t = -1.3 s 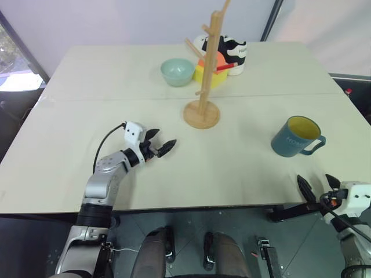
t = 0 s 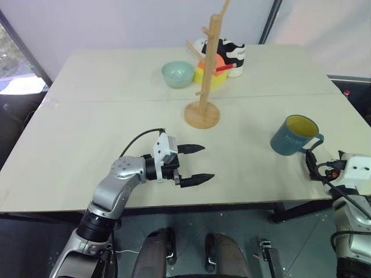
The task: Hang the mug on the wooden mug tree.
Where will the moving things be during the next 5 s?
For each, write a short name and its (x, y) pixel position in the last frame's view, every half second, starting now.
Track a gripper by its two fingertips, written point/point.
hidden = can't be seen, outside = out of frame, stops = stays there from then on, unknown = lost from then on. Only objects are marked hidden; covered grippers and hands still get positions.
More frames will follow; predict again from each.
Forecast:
teal mug with yellow interior: (297, 136) (297, 136) (290, 134) (260, 113) (226, 89) (216, 85) (211, 83) (211, 80) (211, 78) (210, 83) (209, 88)
left gripper: (205, 148)/(214, 175) (205, 146)/(214, 173) (201, 142)/(211, 169) (186, 128)/(198, 153) (169, 111)/(184, 134) (164, 108)/(181, 131) (162, 107)/(179, 129) (162, 107)/(180, 130) (163, 108)/(180, 130) (149, 112)/(168, 129) (132, 118)/(152, 127)
right gripper: (308, 150)/(339, 151) (309, 148)/(325, 148) (303, 141)/(308, 139) (275, 110)/(278, 107) (241, 76)/(242, 72) (229, 72)/(231, 68) (225, 69)/(227, 65) (225, 67)/(227, 63) (224, 65)/(227, 61) (236, 83)/(244, 78) (253, 104)/(267, 97)

